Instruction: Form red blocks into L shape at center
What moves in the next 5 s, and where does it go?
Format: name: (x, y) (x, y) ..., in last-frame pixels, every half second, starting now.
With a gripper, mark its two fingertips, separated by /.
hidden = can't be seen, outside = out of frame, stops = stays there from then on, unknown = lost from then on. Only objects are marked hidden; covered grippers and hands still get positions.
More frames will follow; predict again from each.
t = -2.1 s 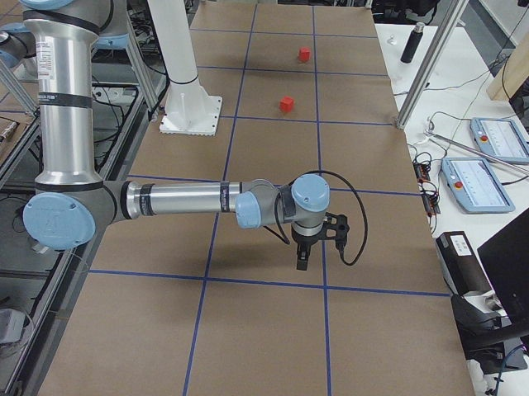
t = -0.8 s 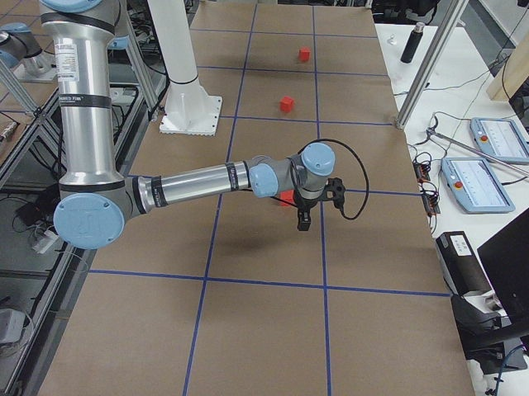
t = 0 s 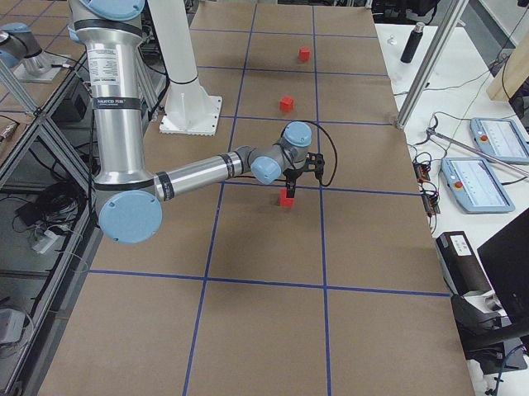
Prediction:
red block: (286, 198) (286, 198) (289, 187) (292, 174) (292, 154) (288, 125) (285, 111) (283, 113) (281, 115) stops
robot's right gripper: (290, 175)/(289, 196) (286, 180)/(286, 199) (284, 187)/(285, 205) (286, 185)/(287, 195) (292, 140)/(291, 150) (287, 111)/(285, 120) (285, 102)/(282, 110) (277, 105)/(274, 112) (278, 110)/(277, 117) stops

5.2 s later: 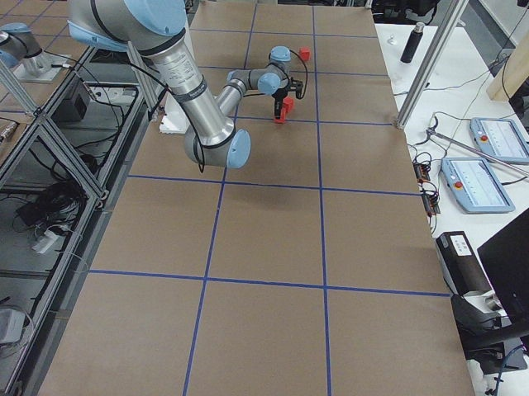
robot's left gripper: outside outside outside outside outside outside outside outside outside outside/(297, 2) (292, 23)/(298, 25)
robot's right gripper: (279, 111)/(278, 118) (279, 111)/(278, 118) (279, 111)/(278, 118) (278, 111)/(277, 118) (278, 111)/(277, 118) (278, 111)/(277, 118) (278, 111)/(277, 119) (278, 111)/(278, 118) (279, 106)/(278, 118) (292, 98)/(291, 113) (302, 127)/(302, 144)

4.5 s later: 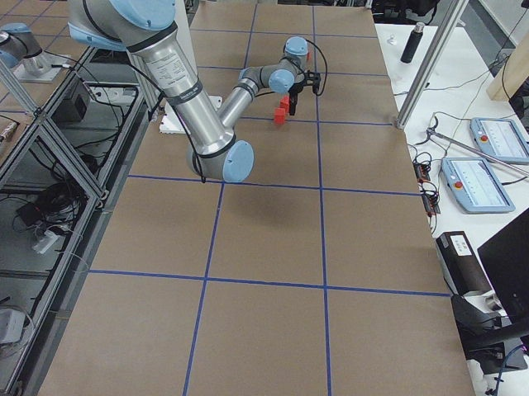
robot's left gripper: outside/(298, 3) (291, 26)/(297, 28) (277, 55)/(289, 59) (268, 72)/(281, 77) (276, 88)/(289, 95) (279, 92)/(292, 98) (281, 92)/(295, 99) (281, 93)/(296, 100) (281, 94)/(296, 101) (281, 96)/(295, 103) (283, 99)/(292, 103)
robot's right gripper: (294, 99)/(292, 115) (303, 130)/(303, 147) (305, 149)/(306, 167) (305, 152)/(307, 170) stops

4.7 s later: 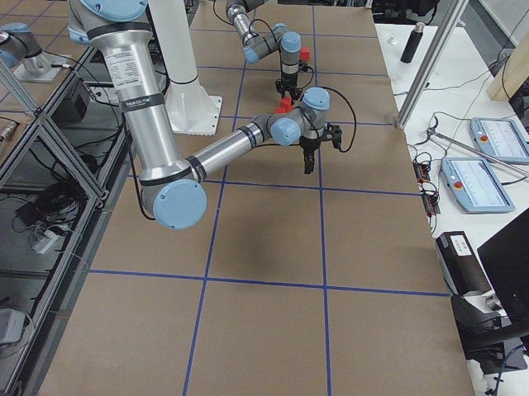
red block: (286, 104) (292, 98) (298, 93) hidden hidden hidden (291, 113) stops
robot's left gripper: (283, 99)/(292, 103) (286, 97)/(294, 101) (299, 88)/(302, 94) (304, 97)/(304, 104) (299, 106)/(298, 113) (295, 109)/(294, 116) (294, 109)/(293, 116) stops

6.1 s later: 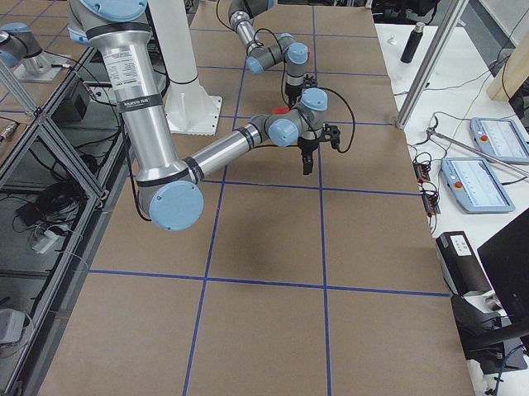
red block: (304, 54) (304, 54) (304, 54) (304, 54) (304, 54) (304, 54) (304, 54) (304, 54) (304, 51) (301, 49) (288, 58)
robot's left gripper: (290, 106)/(290, 118) (293, 98)/(293, 109) (294, 67)/(294, 76) (303, 42)/(303, 50) (304, 38)/(307, 45) (307, 40)/(311, 48) (309, 44)/(312, 51) (306, 47)/(310, 55) (305, 50)/(307, 55) (303, 44)/(306, 49) (287, 56)/(293, 60)

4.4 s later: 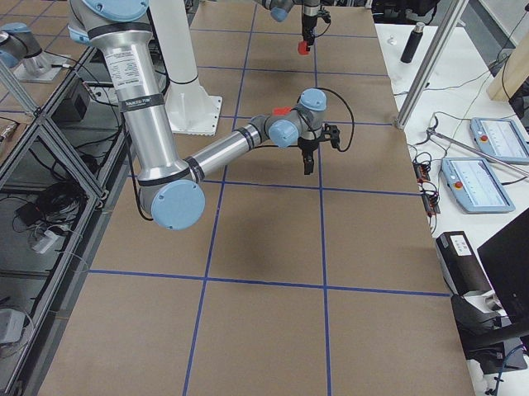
red block: (303, 48) (290, 56) (289, 70) (289, 85) (290, 98) (291, 103) stops
robot's left gripper: (304, 45)/(307, 50) (290, 52)/(296, 56) (285, 81)/(295, 83) (285, 89)/(296, 90) (284, 96)/(294, 97) (285, 101)/(295, 101) stops

